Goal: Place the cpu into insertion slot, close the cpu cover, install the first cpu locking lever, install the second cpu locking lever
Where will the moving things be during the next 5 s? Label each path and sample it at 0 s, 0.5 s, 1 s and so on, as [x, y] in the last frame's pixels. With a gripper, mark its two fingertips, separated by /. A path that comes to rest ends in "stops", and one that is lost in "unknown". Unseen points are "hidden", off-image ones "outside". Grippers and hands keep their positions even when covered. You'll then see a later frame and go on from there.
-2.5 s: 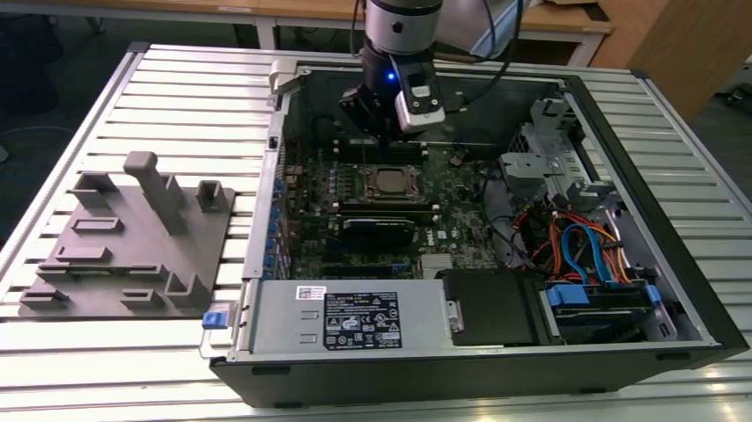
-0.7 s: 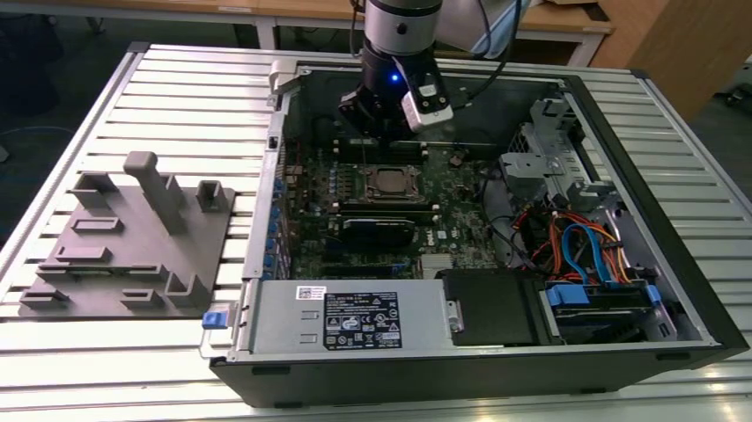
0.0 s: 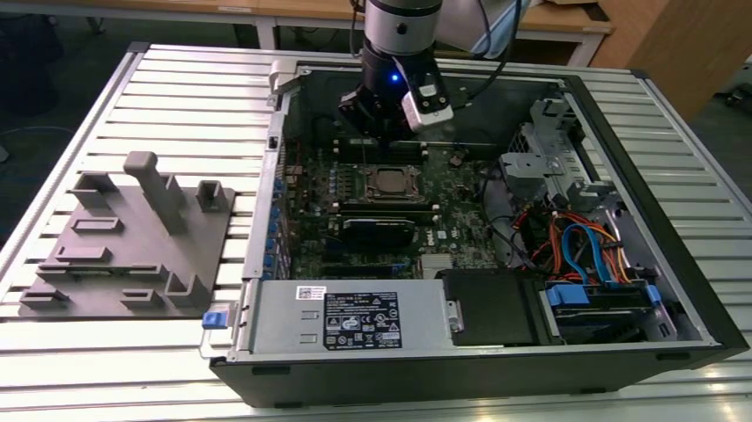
gripper: [381, 165]/[381, 165] [381, 165]/[381, 165] [377, 165]/[377, 165] [372, 165]/[372, 165] [372, 166]/[372, 166] [372, 166]/[372, 166] [372, 166]/[372, 166] [371, 166]/[371, 166] [368, 165]/[368, 165] [364, 164]/[364, 164] [360, 163]/[360, 163]

